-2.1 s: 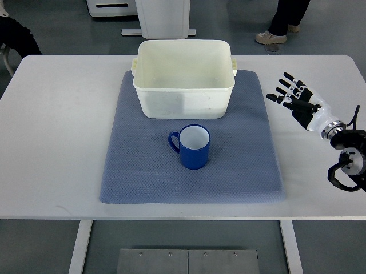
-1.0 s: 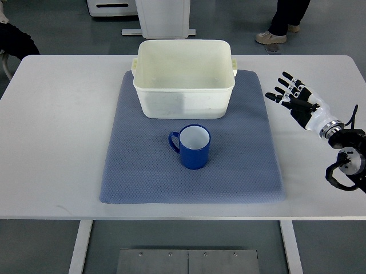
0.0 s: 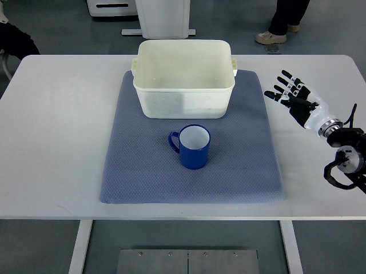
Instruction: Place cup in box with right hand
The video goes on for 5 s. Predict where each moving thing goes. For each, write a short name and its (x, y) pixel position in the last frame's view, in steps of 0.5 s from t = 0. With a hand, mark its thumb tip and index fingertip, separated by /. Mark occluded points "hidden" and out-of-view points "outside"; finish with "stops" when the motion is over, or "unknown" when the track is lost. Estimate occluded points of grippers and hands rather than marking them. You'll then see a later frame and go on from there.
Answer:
five-fingered robot hand: (265, 93)/(283, 71) (260, 83)/(277, 55) (248, 79)/(260, 42) (225, 96)/(228, 45) (207, 126)/(203, 69) (198, 145)/(192, 91) (192, 146)/(190, 95) (189, 146)/(188, 96) (187, 144)/(188, 95) (184, 149)/(185, 101) (182, 153)/(183, 105)

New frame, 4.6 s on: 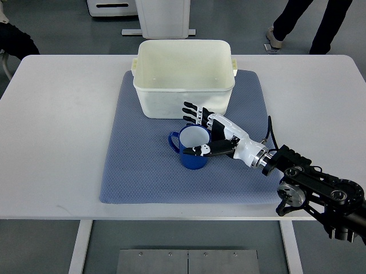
blue mug: (193, 147) (192, 147) (192, 147) (195, 138) (204, 116) (213, 95) (216, 63) (203, 45) (195, 52) (194, 65) (194, 78)
five-fingered robot hand: (184, 151)/(184, 103) (182, 153)/(183, 106) (180, 156)/(182, 109) (182, 148)/(184, 103) (192, 125)/(191, 85) (201, 102)/(198, 67) (203, 68)/(200, 37) (187, 47)/(188, 19) (177, 52)/(182, 27) (176, 58)/(186, 29) (177, 61)/(192, 24)

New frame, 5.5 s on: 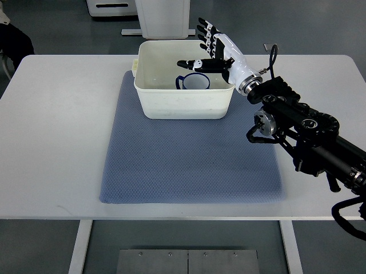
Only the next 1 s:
five-fingered robot hand: (178, 63)/(199, 19) (208, 53)/(230, 9) (242, 68)/(266, 28)

